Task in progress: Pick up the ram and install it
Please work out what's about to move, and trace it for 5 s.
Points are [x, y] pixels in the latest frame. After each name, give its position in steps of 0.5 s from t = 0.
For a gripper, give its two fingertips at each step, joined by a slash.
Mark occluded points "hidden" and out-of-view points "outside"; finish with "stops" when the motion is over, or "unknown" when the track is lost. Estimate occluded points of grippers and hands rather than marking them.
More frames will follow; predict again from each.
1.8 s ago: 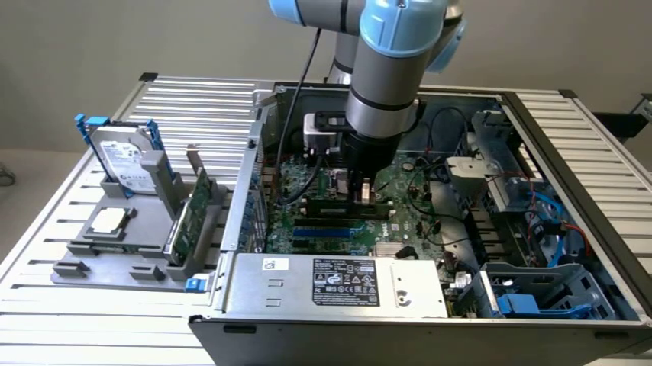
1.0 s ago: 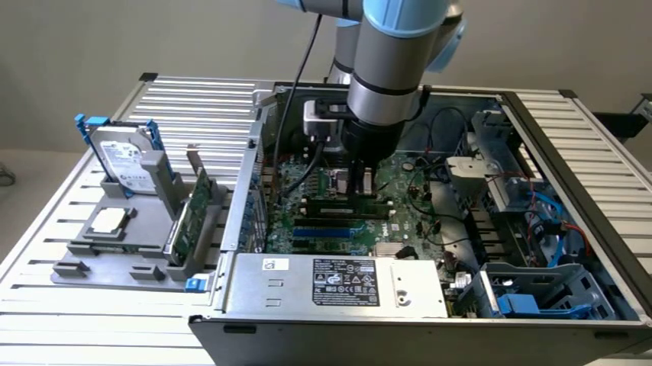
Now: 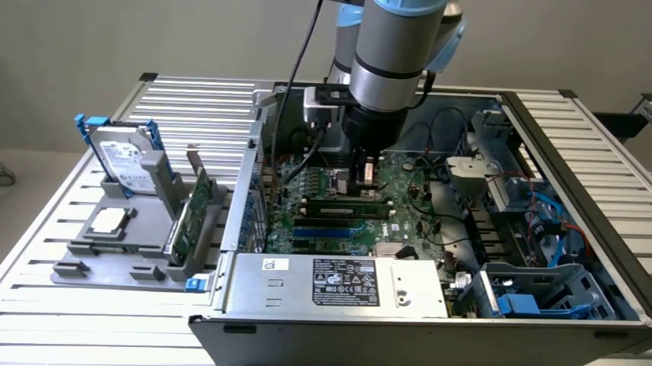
gripper: [353, 192]/[353, 193] [353, 192]/[353, 192] [353, 192]/[353, 192] [353, 192]/[353, 192] [347, 193]/[347, 193] [346, 195]/[346, 195] [344, 198]/[344, 198] [343, 199]/[343, 199] stops

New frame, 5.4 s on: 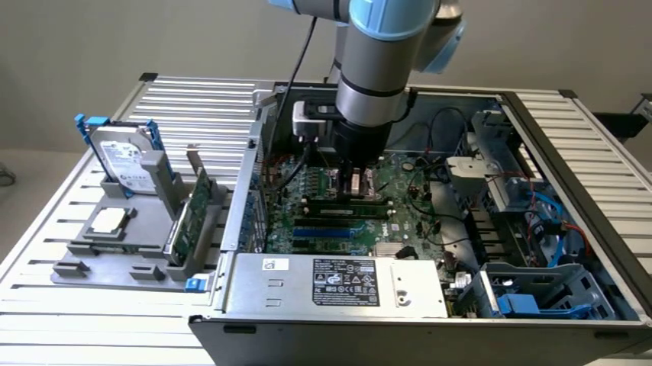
gripper: [342, 200]/[342, 200] [345, 192]/[345, 192] [357, 188]/[357, 189] stops

